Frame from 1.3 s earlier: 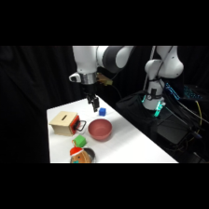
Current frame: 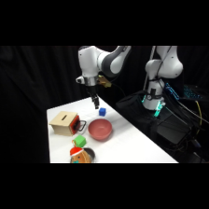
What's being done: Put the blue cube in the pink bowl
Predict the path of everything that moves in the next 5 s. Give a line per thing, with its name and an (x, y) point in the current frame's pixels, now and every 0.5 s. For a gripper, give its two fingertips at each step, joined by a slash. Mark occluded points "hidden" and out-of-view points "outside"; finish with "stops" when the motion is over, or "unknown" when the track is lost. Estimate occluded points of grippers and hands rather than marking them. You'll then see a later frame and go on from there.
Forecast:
blue cube: (102, 112) (102, 112) (102, 112) (102, 112) (102, 112) (102, 112) (102, 112) (102, 111) (103, 107) (103, 103) (102, 100)
gripper: (94, 101)/(97, 108) (98, 99)/(100, 106) (101, 99)/(103, 105) (103, 100)/(102, 105) (103, 102)/(101, 106) (104, 105)/(102, 110) (104, 108)/(100, 114) (103, 110)/(100, 115) (104, 111)/(102, 114) (104, 104)/(103, 107) (101, 99)/(100, 102)

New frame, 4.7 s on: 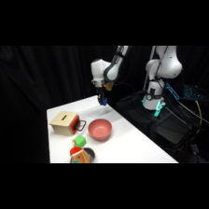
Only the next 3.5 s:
blue cube: (104, 101) (100, 99) (97, 102) (97, 107) (98, 115) (100, 124) (99, 132) (99, 131)
gripper: (103, 101)/(102, 104) (99, 99)/(99, 102) (96, 103)/(96, 106) (95, 107)/(95, 111) (96, 115)/(98, 120) (98, 123)/(101, 127) (97, 123)/(101, 131) (93, 116)/(98, 124)

